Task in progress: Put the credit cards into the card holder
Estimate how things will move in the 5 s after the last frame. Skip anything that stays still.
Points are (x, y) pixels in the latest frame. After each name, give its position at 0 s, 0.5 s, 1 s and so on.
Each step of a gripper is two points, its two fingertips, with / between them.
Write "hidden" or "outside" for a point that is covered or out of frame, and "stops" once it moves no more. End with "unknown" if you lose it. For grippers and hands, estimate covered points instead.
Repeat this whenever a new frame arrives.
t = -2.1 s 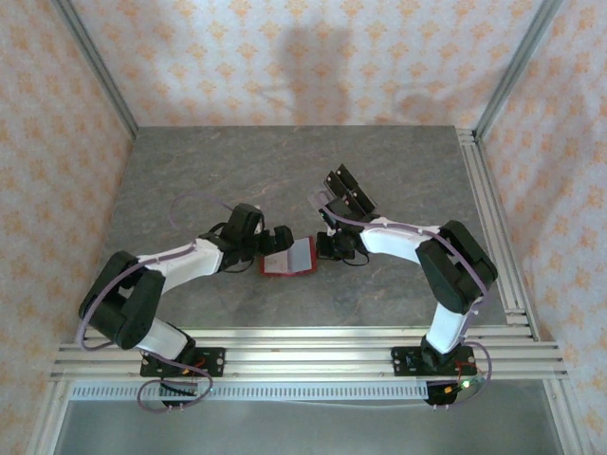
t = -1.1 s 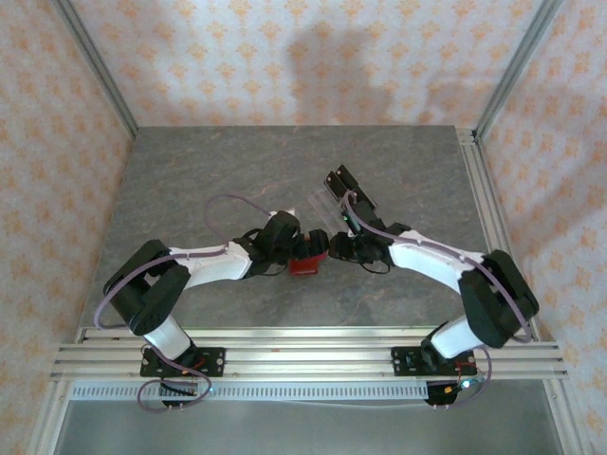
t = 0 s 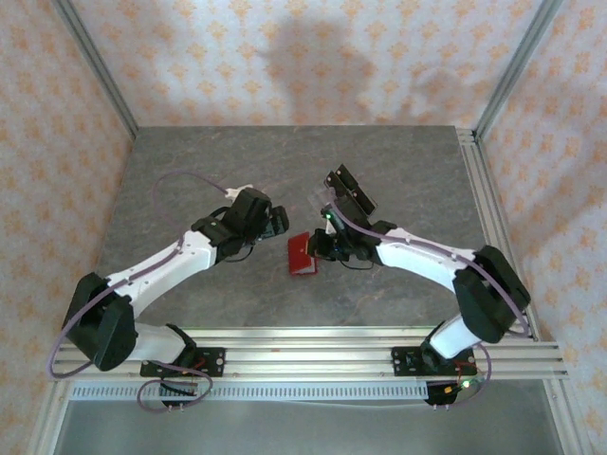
robot's left gripper: (248, 227)/(280, 218) (246, 259)/(279, 258) (260, 265)/(292, 267) stops
robot's right gripper: (309, 250)/(311, 250) (306, 257)/(306, 257) (306, 256)/(306, 256) (307, 255)/(308, 255) (319, 237)/(328, 237) (321, 244)/(330, 244) (323, 247)/(326, 247) stops

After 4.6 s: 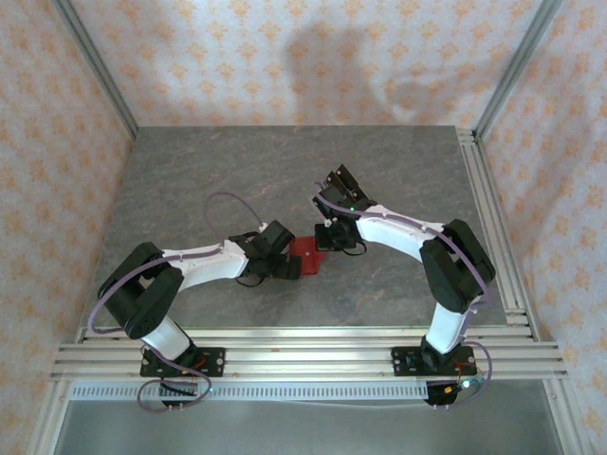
robot's right gripper: (325, 245)/(325, 245) (324, 246)/(325, 246) (322, 248)/(322, 248) (311, 246)/(311, 246) (307, 249)/(307, 249) stops

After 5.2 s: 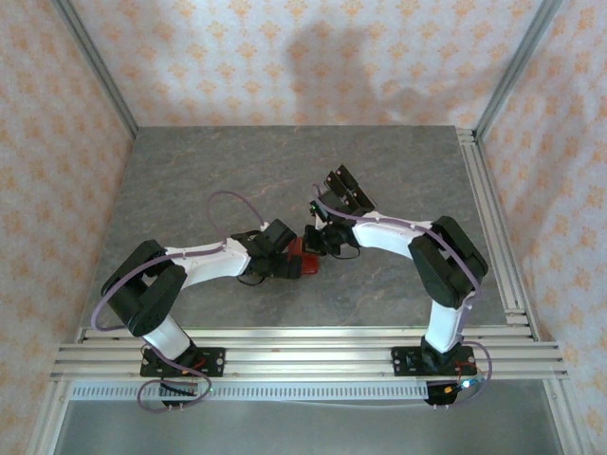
robot's left gripper: (262, 265)/(294, 268) (262, 265)/(294, 268) (262, 265)/(294, 268) (262, 265)/(294, 268) (262, 265)/(294, 268) (262, 265)/(294, 268) (262, 265)/(294, 268) (262, 265)/(294, 268) (253, 264)/(285, 262) stops

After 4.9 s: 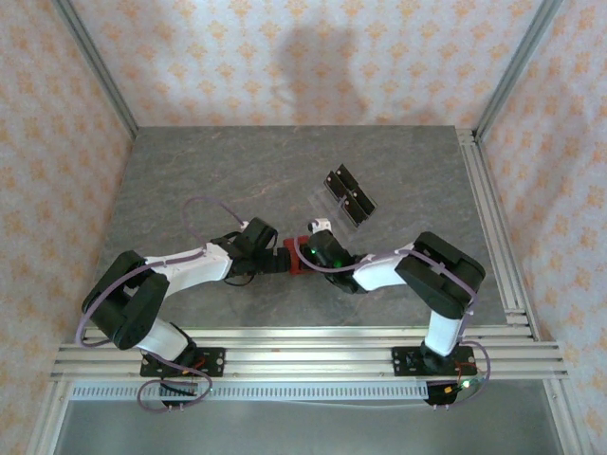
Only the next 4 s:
red card holder: (300, 255) (298, 256) (298, 258) (304, 261) (313, 264) stops
robot's left gripper: (253, 264)/(284, 261) (249, 264)/(281, 261) (244, 263)/(276, 259) (240, 263)/(273, 260) (225, 240)/(257, 232) (178, 207)/(215, 198) (168, 221)/(202, 214) (176, 216)/(210, 211) (180, 213)/(214, 209)
robot's right gripper: (305, 250)/(305, 250) (306, 253)/(306, 253) (305, 260)/(305, 260) (291, 262)/(305, 261) (295, 261)/(322, 252) (352, 193)/(389, 195) (435, 196)/(468, 212) (415, 216)/(446, 226) (415, 205)/(446, 215)

